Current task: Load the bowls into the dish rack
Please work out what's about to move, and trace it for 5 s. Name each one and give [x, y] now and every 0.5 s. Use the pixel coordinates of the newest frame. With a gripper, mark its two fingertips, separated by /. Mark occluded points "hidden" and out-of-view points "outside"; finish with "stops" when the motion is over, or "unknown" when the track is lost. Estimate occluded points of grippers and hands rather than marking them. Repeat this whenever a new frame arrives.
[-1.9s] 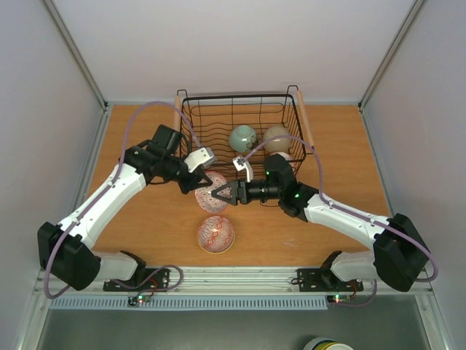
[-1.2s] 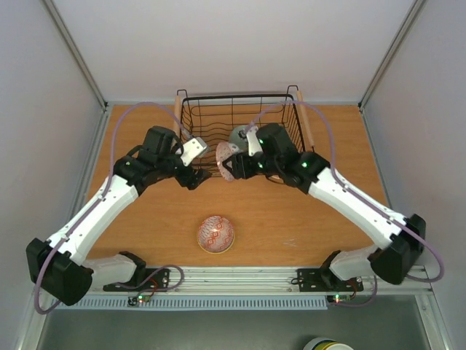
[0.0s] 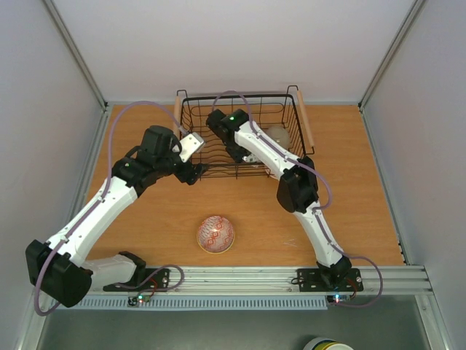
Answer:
white bowl with dark diamond pattern: [250, 157] [251, 159] [251, 158] [244, 163] stops
robot's right gripper: [238, 156]/[247, 142] [245, 162]/[254, 148] [240, 165]/[254, 144] [230, 156]/[246, 135] [227, 147]/[243, 128] [228, 194]/[232, 185] [218, 217]/[222, 210] [213, 222]/[216, 217] [214, 222]/[216, 218] [216, 222]/[219, 218] [217, 223]/[217, 223]

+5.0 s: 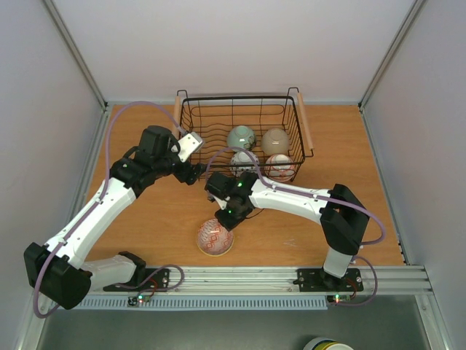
blue zigzag bowl with red patterned interior: [215, 236] [221, 228] [222, 215] [230, 199] [242, 189] [261, 195] [267, 209] [270, 216] [272, 227] [264, 222] [258, 224]
robot's left gripper: [192, 147]/[209, 166] [193, 148]/[209, 166] [201, 158]/[215, 181] [207, 165]/[218, 188] [212, 170]/[222, 192] [213, 167]/[223, 187] stops
robot's right gripper: [217, 223]/[217, 223] [220, 213]/[220, 213] [222, 198]/[222, 198] [229, 178]/[229, 178] [227, 164]/[227, 164] [227, 165]/[227, 165] [255, 186]/[266, 176] [260, 211]/[273, 202] [260, 217]/[274, 210] [257, 218]/[271, 211] [260, 220]/[271, 214]

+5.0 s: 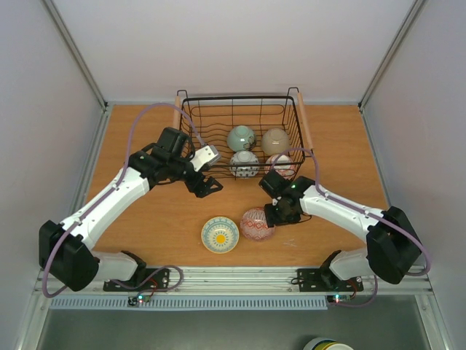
blue zigzag bowl with red patterned interior: [258, 224] [254, 224] [246, 212] [232, 194] [218, 183] [220, 187] [222, 195] [222, 194] [222, 194] [223, 187] [220, 141]
robot's left gripper: [212, 167]/[223, 186] [212, 167]/[223, 186] [215, 171]/[225, 191] [217, 174]/[226, 192] [214, 175]/[215, 176] [218, 177]/[219, 179] [225, 187]/[226, 189] [224, 189]/[224, 191] [220, 185]/[220, 188] [219, 175]/[222, 196] [188, 144]/[208, 164]
robot's right gripper: [260, 220]/[271, 214] [260, 218]/[261, 218] [256, 190]/[256, 190] [240, 169]/[240, 169] [224, 173]/[224, 173] [226, 184]/[240, 169] [219, 207]/[231, 184] [218, 206]/[225, 184] [216, 201]/[223, 187] [222, 194]/[230, 179] [210, 145]/[223, 131]

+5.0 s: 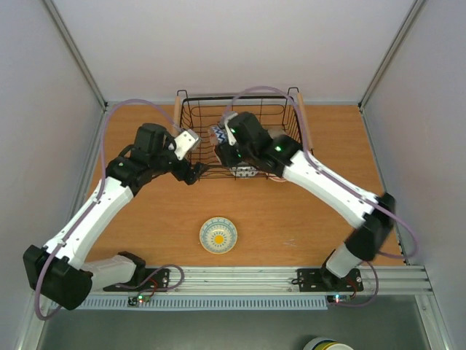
blue zigzag bowl with red patterned interior: [221, 141] [207, 134] hidden hidden hidden hidden [217, 143] stops
yellow and teal patterned bowl: [218, 236] [218, 236] [218, 236] [218, 236] [218, 236] [218, 236] [218, 236] [218, 236] [218, 236] [217, 235] [221, 224]
robot's left gripper: [190, 145]/[209, 165] [178, 139]/[201, 157] [177, 138]/[200, 156] [178, 139]/[200, 157] [178, 139]/[201, 157] [179, 139]/[201, 157] [179, 140]/[202, 158] [182, 141]/[203, 159] [183, 141]/[204, 160] [185, 143]/[206, 161] [206, 162]/[218, 179]
robot's right gripper: [210, 147]/[224, 133] [204, 126]/[215, 113] [211, 137]/[217, 123] [213, 138]/[218, 124] [210, 142]/[218, 121] [203, 143]/[214, 121] [223, 130]/[236, 117] [231, 204]/[237, 195] [220, 224]/[226, 215] [221, 225]/[222, 224] [222, 204]/[222, 204]

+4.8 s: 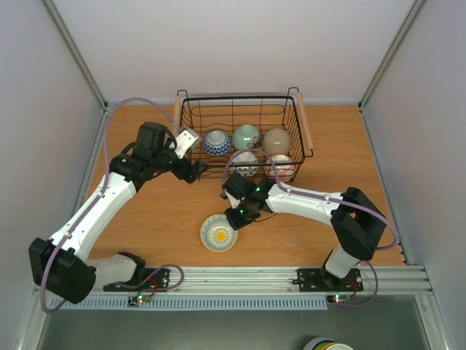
yellow and teal patterned bowl: [219, 233] [224, 214] [228, 196] [226, 195] [221, 197] [217, 197] [216, 197] [219, 183] [225, 154] stops
robot's left gripper: [191, 147]/[209, 165] [213, 172]/[222, 191] [217, 179]/[222, 190] [218, 179]/[219, 179] [219, 185]/[219, 186] [216, 184]/[216, 185] [217, 184]/[217, 185] [214, 173]/[219, 188] [184, 143]/[204, 163] [177, 138]/[200, 156] [177, 138]/[200, 157]
robot's right gripper: [222, 222]/[222, 222] [224, 187]/[224, 187] [234, 180]/[234, 180] [229, 180]/[232, 176] [234, 192]/[243, 174] [230, 204]/[232, 186] [230, 208]/[227, 195] [229, 205]/[227, 192] [216, 156]/[226, 142] [208, 155]/[219, 142] [206, 161]/[216, 146]

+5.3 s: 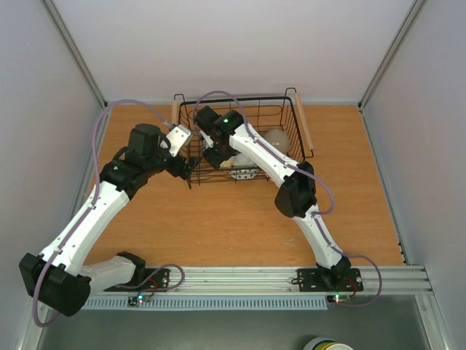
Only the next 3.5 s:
white bowl with dark diamond pattern: [245, 166] [246, 171] [248, 175] stops
blue zigzag bowl with red patterned interior: [215, 146] [213, 152] [210, 158] [209, 162] stops
yellow and teal patterned bowl: [222, 156] [222, 163] [221, 170] [220, 176] [218, 183] [215, 190] stops
black wire dish rack: [242, 138] [239, 143] [237, 147] [236, 150] stops
beige bowl: [276, 142] [273, 144] [270, 146] stops
robot's left gripper: [178, 139]/[201, 157] [178, 139]/[201, 157] [179, 139]/[201, 158] [179, 139]/[201, 158] [179, 140]/[201, 158] [180, 140]/[202, 158] [170, 136]/[194, 153] [135, 132]/[163, 142]
robot's right gripper: [207, 163]/[216, 148] [208, 171]/[215, 155] [208, 182]/[216, 159] [209, 185]/[217, 162] [206, 187]/[214, 164] [203, 183]/[212, 160] [228, 153]/[247, 133] [275, 158]/[303, 144]

